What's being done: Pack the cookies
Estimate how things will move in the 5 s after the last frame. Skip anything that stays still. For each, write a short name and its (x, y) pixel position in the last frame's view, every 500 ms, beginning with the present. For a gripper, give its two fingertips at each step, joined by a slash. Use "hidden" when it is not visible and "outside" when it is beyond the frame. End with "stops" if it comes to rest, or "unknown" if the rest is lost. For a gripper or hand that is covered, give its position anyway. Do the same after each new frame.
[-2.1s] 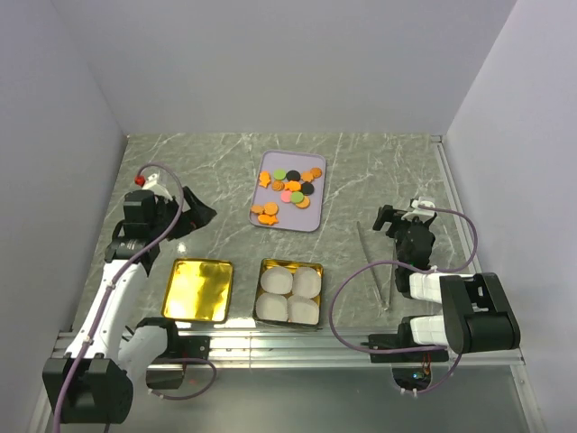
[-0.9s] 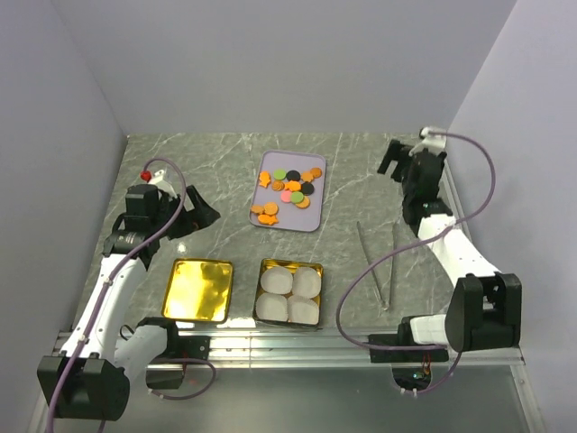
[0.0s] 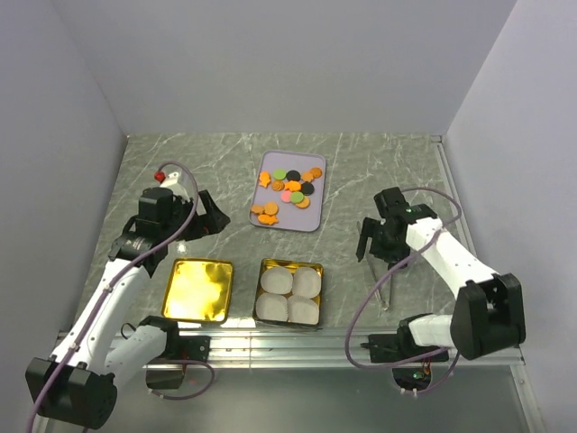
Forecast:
metal tongs: (380, 265) (380, 265) (380, 264) (379, 257) (379, 257) (376, 258) (369, 238) (362, 213) (357, 200) stops
robot's left gripper: (202, 226)/(228, 219) (209, 233)/(238, 228) (205, 234)/(235, 228) (193, 229)/(224, 222) stops
robot's right gripper: (361, 260)/(388, 268) (365, 265)/(374, 267) (360, 228)/(363, 228) (344, 193)/(350, 193) (353, 211)/(382, 212) (359, 247)/(367, 248) (358, 231)/(358, 231) (344, 196)/(348, 195) (340, 193)/(364, 191) (346, 232)/(372, 237) (340, 240)/(366, 246)

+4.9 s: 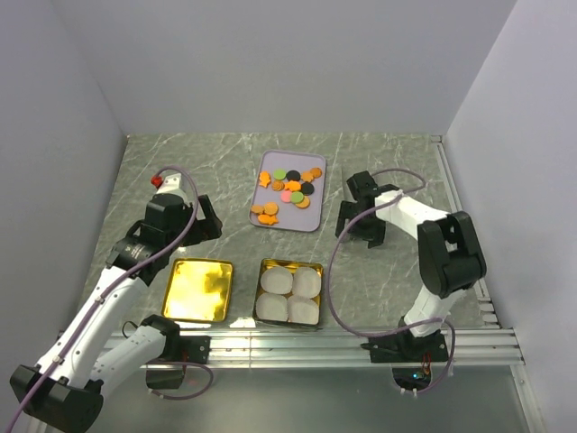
metal tongs: (357, 200) (357, 200) (357, 195) (364, 175) (349, 172) (320, 183) (306, 193) (304, 196) (302, 200) (303, 199) (309, 194)
green round cookie: (297, 197) (297, 197) (297, 197) (297, 197) (297, 197) (297, 197) hidden hidden hidden hidden (299, 185)
robot's right gripper: (341, 241)/(368, 246) (340, 217)/(364, 224) (348, 216)/(358, 219) (359, 204)/(367, 206) (344, 197)/(354, 198) (316, 198)/(329, 199) (299, 204)/(314, 203) (299, 206)/(314, 204) (300, 208)/(312, 207) (301, 208)/(311, 206) (308, 197)/(318, 196)

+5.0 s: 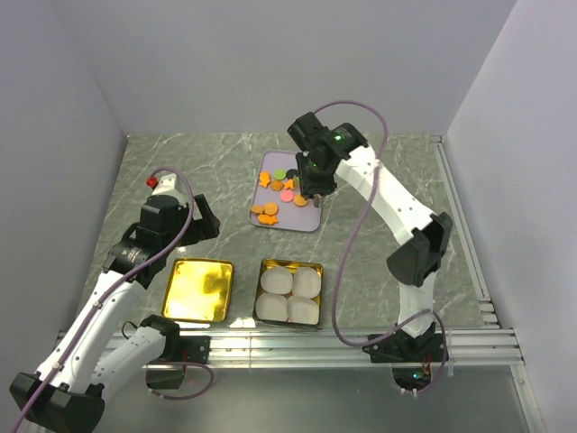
metal tongs: (308, 190) (316, 232) (299, 276) (297, 283) (297, 284) (294, 278) (292, 245) (303, 219) (307, 207) stops
green round cookie: (299, 182) (299, 223) (277, 266) (277, 273) (279, 274) (277, 280) stops
robot's right gripper: (307, 198)/(317, 197) (318, 241)/(329, 240) (307, 292)/(317, 287) (302, 289)/(312, 285) (306, 293)/(317, 288) (304, 292)/(319, 285) (292, 250)/(309, 245) (305, 225)/(320, 222) (306, 221)/(320, 219) (304, 214)/(316, 212) (306, 212)/(317, 210)

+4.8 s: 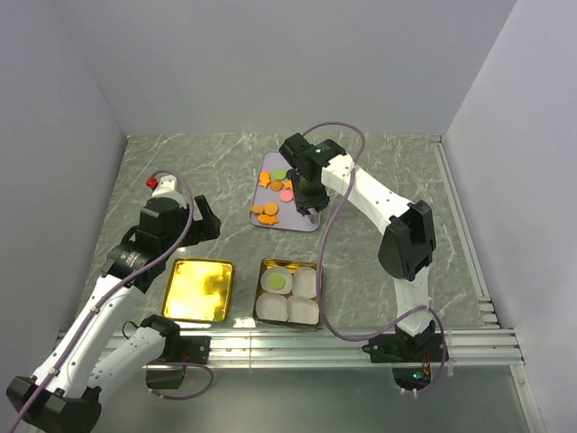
metal tongs: (307, 207) (312, 201) (326, 227) (333, 266) (332, 283) (333, 285) (332, 284) (313, 263) (292, 229) (295, 207) (300, 203)
orange round cookie: hidden (302, 188) (308, 213) (308, 251) (308, 270) (308, 277) (308, 284) stops
robot's right gripper: (305, 214)/(316, 212) (309, 204)/(320, 202) (332, 238)/(343, 236) (340, 276)/(351, 272) (341, 296)/(351, 292) (340, 296)/(351, 292) (339, 296)/(353, 291) (318, 271)/(333, 264) (289, 229)/(304, 224) (300, 213)/(315, 210) (300, 217)/(315, 213)

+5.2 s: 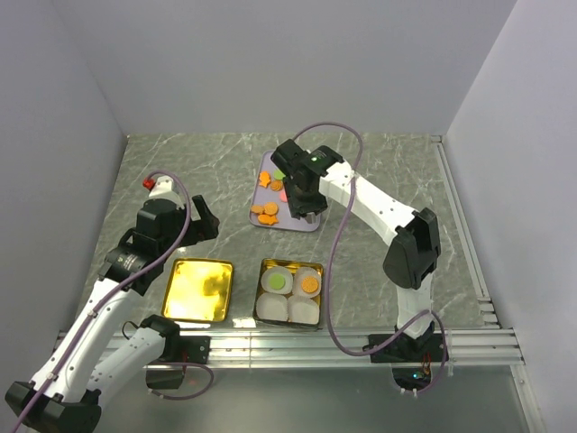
metal tongs: (299, 203) (297, 205) (292, 204) (292, 203) (298, 196) (306, 224) (305, 281) (299, 308) (295, 316) (286, 304) (282, 261)
pink round cookie: (287, 196) (287, 196) hidden hidden hidden (290, 209) (281, 266) (274, 294) (271, 307) stops
robot's right gripper: (301, 217)/(316, 213) (298, 218)/(313, 214) (290, 215)/(305, 211) (292, 213)/(303, 211) (296, 202)/(306, 200) (310, 227)/(321, 224) (313, 298)/(323, 292) (308, 329)/(317, 323) (302, 327)/(314, 319) (299, 321)/(312, 311) (287, 270)/(302, 263)

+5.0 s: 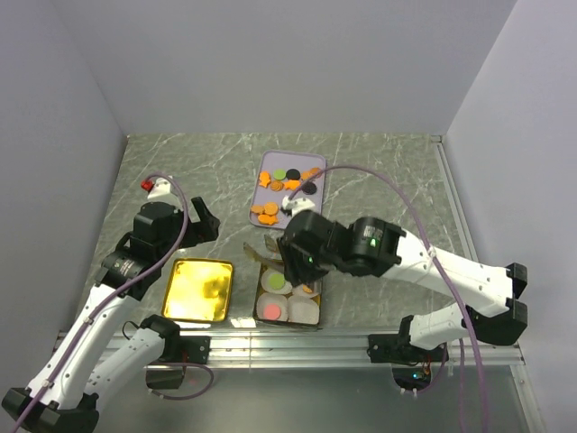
metal tongs: (282, 262) (294, 202) (305, 183) (313, 186) (315, 188) (315, 188) (324, 196) (334, 204) (338, 264) (346, 305) (345, 316)
black round cookie: (309, 189) hidden (309, 189) hidden hidden hidden hidden (323, 196) (315, 250) (314, 291) (311, 303)
robot's right gripper: (287, 276)/(302, 268) (297, 215)/(313, 212) (306, 188)/(320, 187) (312, 197)/(326, 196) (314, 200)/(329, 199) (313, 198)/(325, 197) (317, 198)/(327, 197) (334, 209)/(345, 209) (343, 276)/(353, 274) (354, 318)/(363, 314) (356, 329)/(365, 325)

